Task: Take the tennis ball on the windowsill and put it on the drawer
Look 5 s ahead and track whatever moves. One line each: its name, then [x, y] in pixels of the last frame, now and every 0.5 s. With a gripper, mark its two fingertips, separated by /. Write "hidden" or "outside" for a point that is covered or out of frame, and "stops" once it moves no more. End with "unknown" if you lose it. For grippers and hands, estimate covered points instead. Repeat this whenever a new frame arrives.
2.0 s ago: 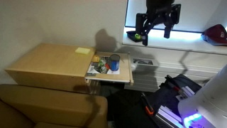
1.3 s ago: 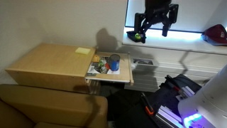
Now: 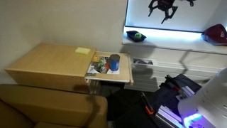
gripper: [162, 23]/[150, 17] [157, 19]/[147, 13] [150, 19]/[145, 11] [150, 18]/[146, 10] [151, 28]/[147, 22] [145, 29]/[142, 25] [144, 33]/[140, 28] [142, 34]/[139, 29] [142, 37]/[138, 33] [139, 38]/[137, 34] [138, 37]/[137, 34]

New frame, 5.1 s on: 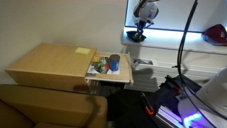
yellow-green tennis ball: [138, 36] [143, 25] [158, 20] [158, 33] [149, 41] [143, 48] [137, 54] [134, 53] [128, 53] [126, 55] [122, 56]
gripper: [138, 37]/[137, 34] [143, 26]/[141, 24] [161, 18]/[157, 17] [161, 33]/[154, 33] [155, 39]/[148, 39] [146, 49]/[138, 49] [141, 54]/[133, 53] [137, 53]/[130, 52] [131, 55]/[125, 52] [129, 57]/[124, 54] [124, 56]/[118, 53]

